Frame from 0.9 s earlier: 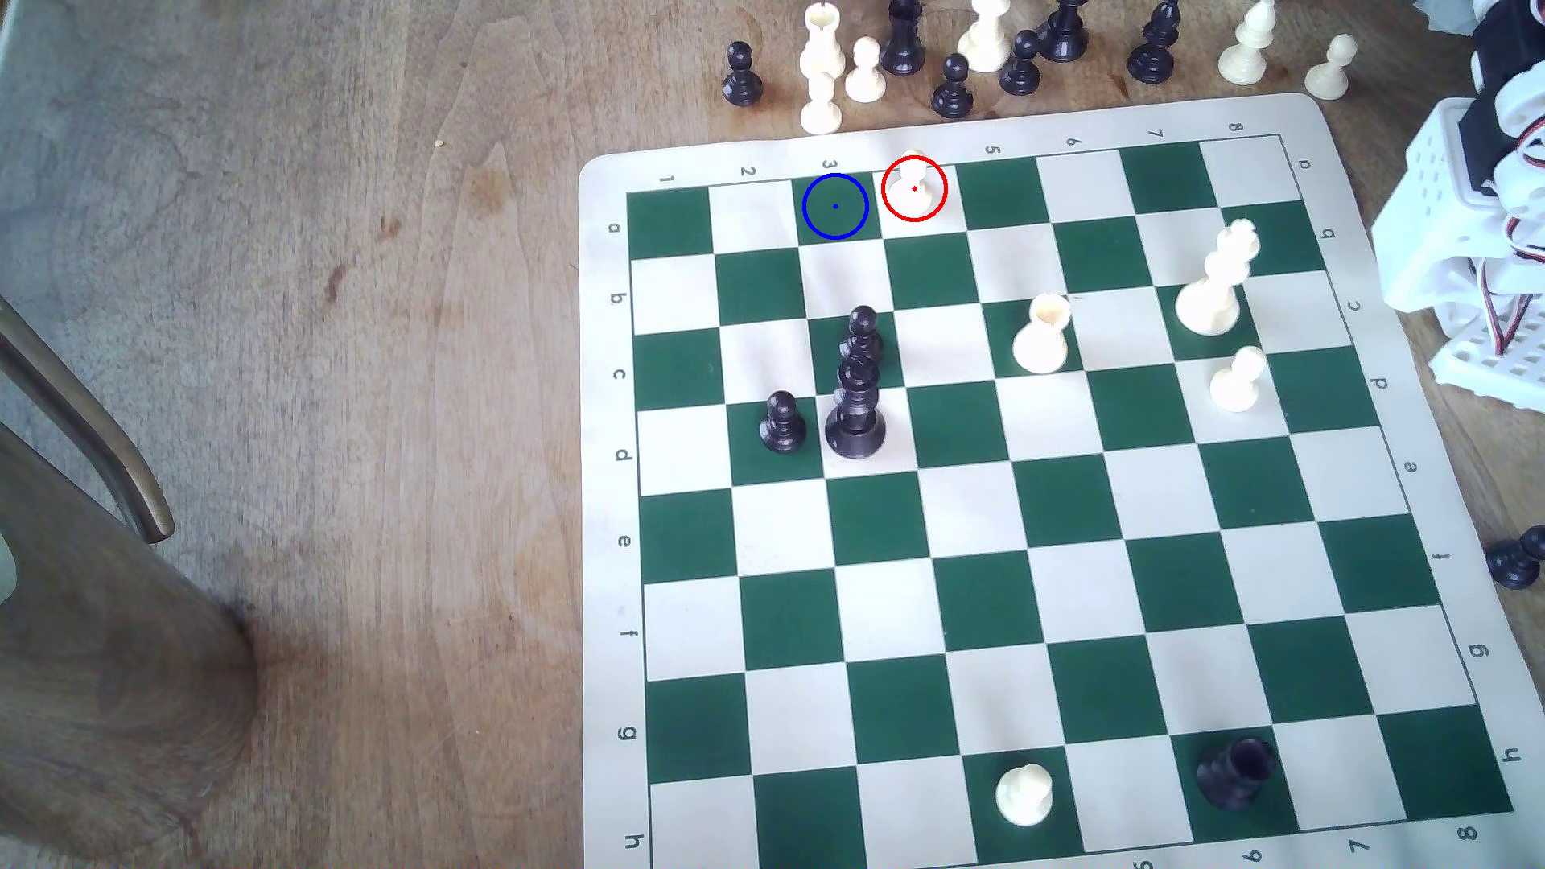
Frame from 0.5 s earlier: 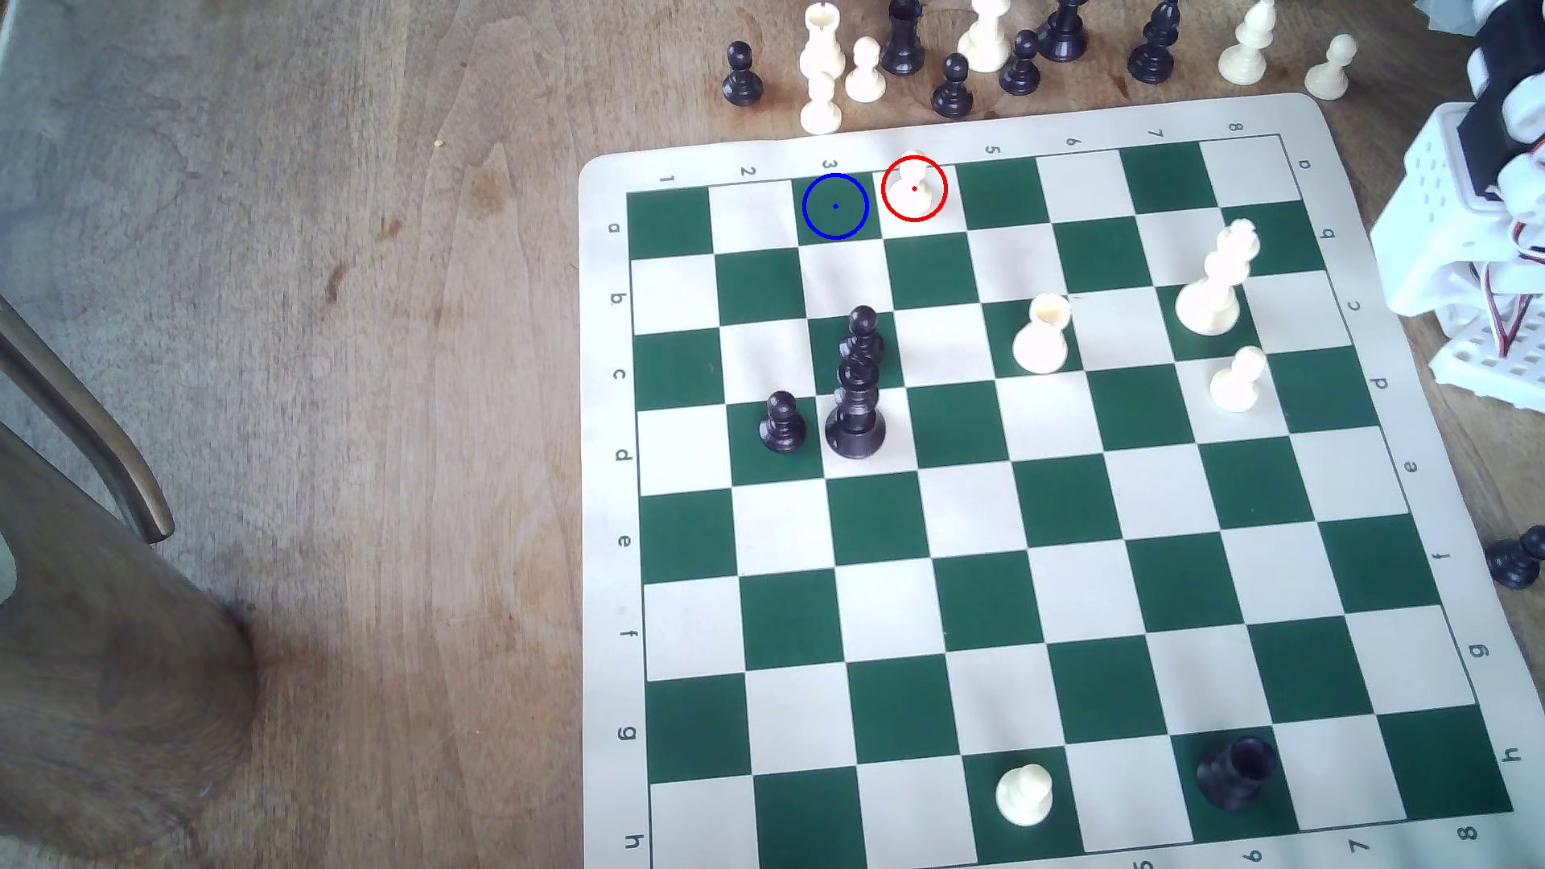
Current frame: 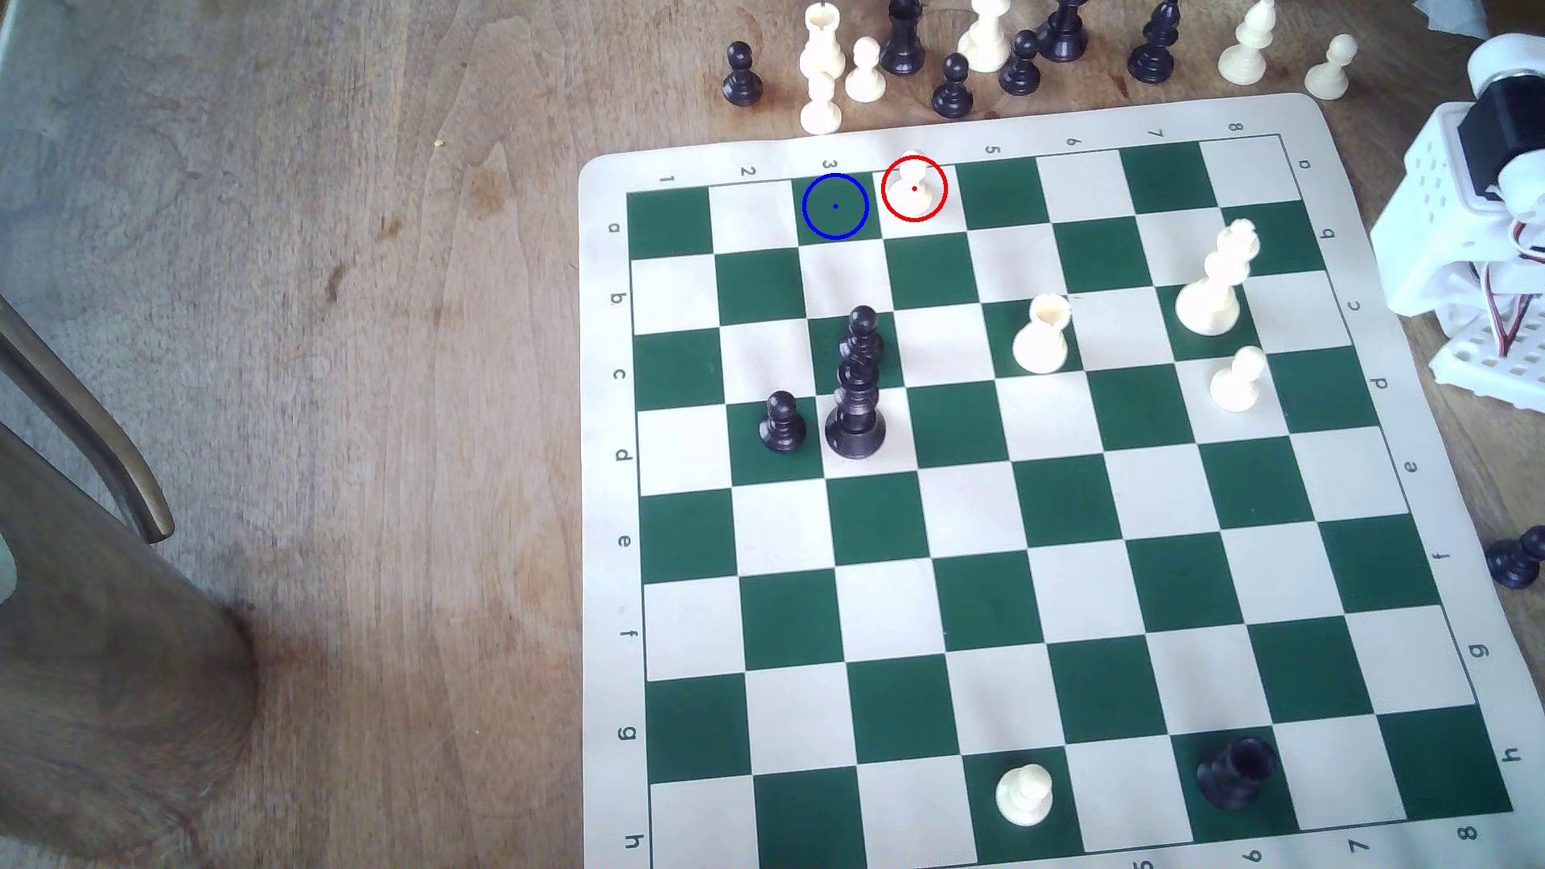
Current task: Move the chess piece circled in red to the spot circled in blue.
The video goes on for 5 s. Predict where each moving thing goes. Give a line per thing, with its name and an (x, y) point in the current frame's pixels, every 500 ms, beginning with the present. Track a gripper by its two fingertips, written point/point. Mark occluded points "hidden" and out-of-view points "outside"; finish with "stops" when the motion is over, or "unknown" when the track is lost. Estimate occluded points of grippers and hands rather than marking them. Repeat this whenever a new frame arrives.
white chess pawn: (912, 186) (912, 186) (912, 186) (912, 186) (912, 186) (912, 186) (912, 186) (915, 187) (917, 187) (921, 166) (927, 134)
gripper: outside outside outside (895, 11)/(899, 4) (882, 138)/(894, 112) (887, 181)/(899, 154) (900, 198)/(912, 169) (885, 211)/(897, 182) (888, 217)/(893, 206) (886, 209)/(890, 198) (895, 203)/(897, 197)

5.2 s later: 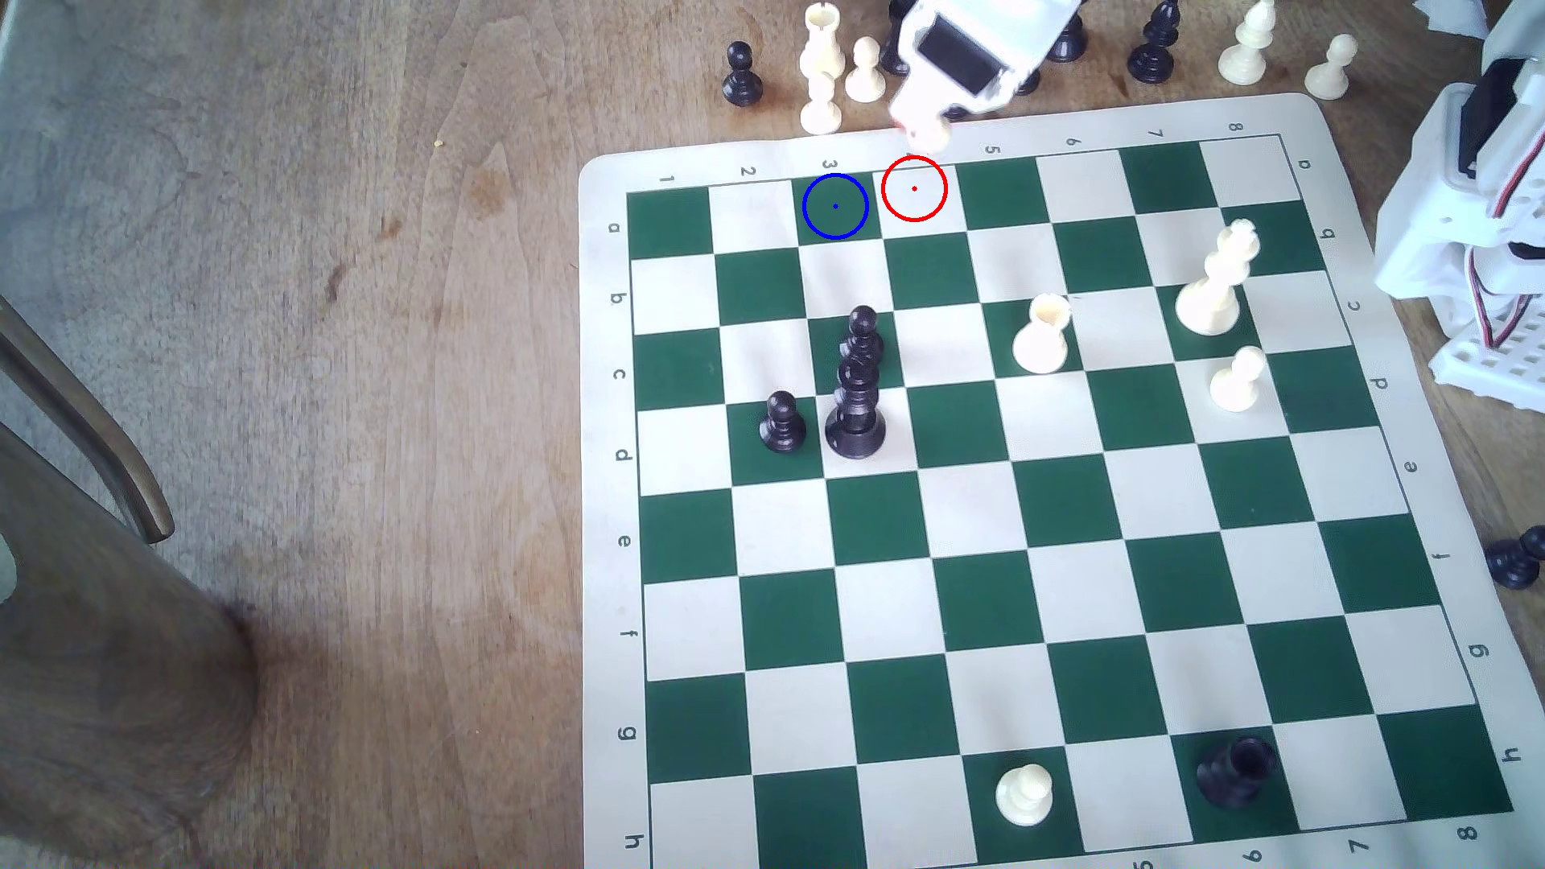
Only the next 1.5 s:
white chess pawn: (929, 121) (896, 146) (862, 171) (835, 191)
gripper: (887, 148)/(890, 141) (817, 150)/(820, 144) (802, 207)/(804, 201) (794, 208)/(797, 202)

